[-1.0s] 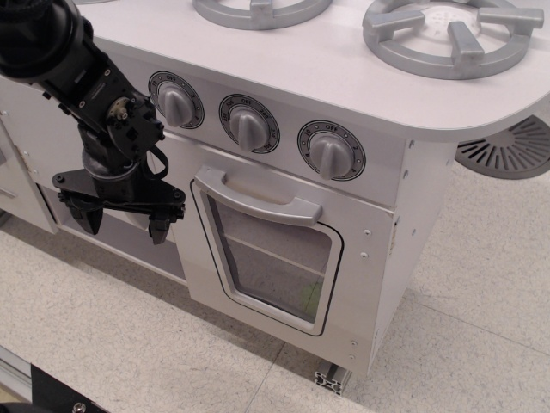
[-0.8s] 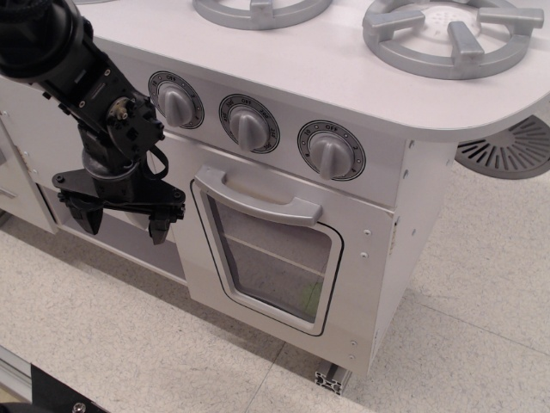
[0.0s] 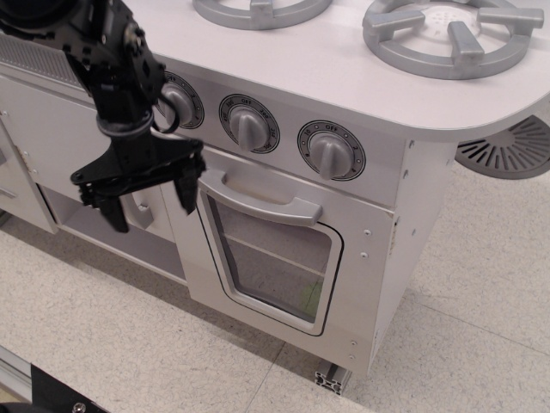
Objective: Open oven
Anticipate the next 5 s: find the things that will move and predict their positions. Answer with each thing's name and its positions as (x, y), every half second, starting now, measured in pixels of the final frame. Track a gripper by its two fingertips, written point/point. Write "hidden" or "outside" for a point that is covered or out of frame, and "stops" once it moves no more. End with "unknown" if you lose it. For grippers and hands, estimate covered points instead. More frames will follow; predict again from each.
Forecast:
white oven door with window: (273, 251) (273, 251) (273, 251) (267, 263) (256, 282) (255, 284) (254, 285) (254, 294) (253, 303) (263, 333) (308, 357)
black two-finger gripper: (124, 231)/(190, 213) (156, 225)/(212, 193) (186, 220)/(234, 180) (163, 242)/(216, 208) (115, 263)/(180, 237) (79, 220)/(152, 202) (104, 180)/(170, 170) (119, 218)/(185, 208) (133, 256)/(199, 245) (181, 305)/(245, 272) (215, 330)/(276, 293)

